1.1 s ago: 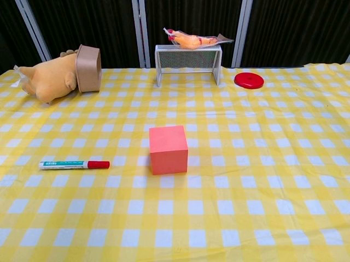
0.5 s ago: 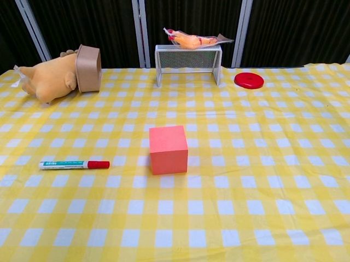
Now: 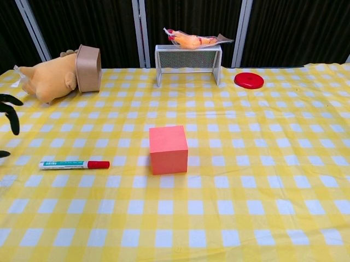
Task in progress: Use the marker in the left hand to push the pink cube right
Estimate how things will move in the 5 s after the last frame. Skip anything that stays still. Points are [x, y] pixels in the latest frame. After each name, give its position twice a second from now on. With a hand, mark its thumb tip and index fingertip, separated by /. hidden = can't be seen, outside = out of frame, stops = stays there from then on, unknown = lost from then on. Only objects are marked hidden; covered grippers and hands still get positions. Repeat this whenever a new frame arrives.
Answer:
marker with red cap: [74, 165] [74, 165] [76, 163] [75, 165] [84, 157] [106, 153] [132, 151] [154, 151] [169, 153] [181, 156] [203, 159]
pink cube: [168, 150] [168, 150] [168, 150] [168, 150] [168, 150] [170, 150] [181, 150] [204, 153] [220, 155] [234, 158] [258, 163]
left robot hand: [9, 154]/[16, 134] [54, 164]/[57, 149] [65, 166]/[68, 155] [67, 171]/[68, 160] [76, 162]/[77, 153] [97, 158]/[97, 148] [122, 156]/[122, 147] [144, 157]/[144, 147] [157, 159]/[157, 148] [169, 161]/[170, 150] [190, 164]/[191, 153]

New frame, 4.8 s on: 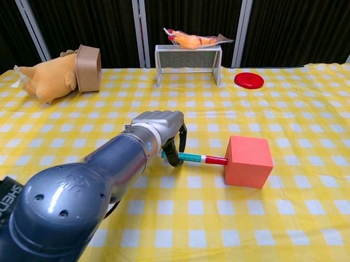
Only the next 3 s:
marker with red cap: [192, 158] [218, 160] [242, 165] [248, 165] [209, 153] [145, 139] [101, 135]
pink cube: [248, 161] [274, 167] [299, 174] [309, 177] stops
left robot hand: [181, 163]/[181, 152] [205, 165]/[205, 154] [226, 169]/[226, 158] [231, 169]/[231, 158] [196, 157]/[197, 147] [134, 143]/[136, 133] [90, 139]/[92, 129]

